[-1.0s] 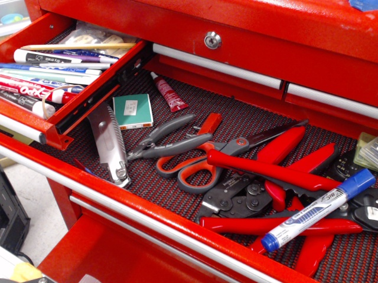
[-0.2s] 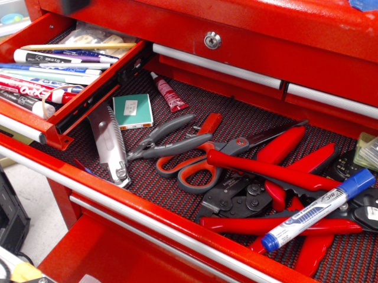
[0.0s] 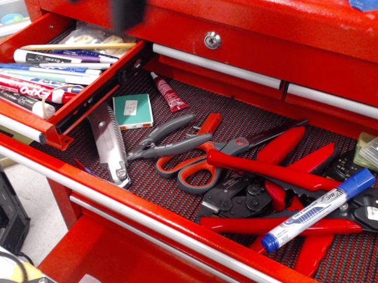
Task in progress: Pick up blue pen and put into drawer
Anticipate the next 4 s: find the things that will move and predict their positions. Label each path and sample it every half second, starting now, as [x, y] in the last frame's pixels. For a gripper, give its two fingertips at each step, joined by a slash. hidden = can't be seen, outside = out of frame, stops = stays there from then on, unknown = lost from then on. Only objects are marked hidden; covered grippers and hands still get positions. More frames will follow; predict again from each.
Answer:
blue and white marker pen: [319, 210] [319, 210] [319, 210] [319, 210] [319, 211] [320, 213] [320, 215] [262, 163] [204, 111]
black robot gripper: [73, 2]/[119, 33] [199, 94]/[249, 141] [255, 137]/[311, 176] [267, 161]/[319, 200] [280, 182]/[325, 217] [293, 197]/[328, 223] [306, 212]/[331, 230] [252, 164]/[271, 180] [197, 115]/[212, 130]

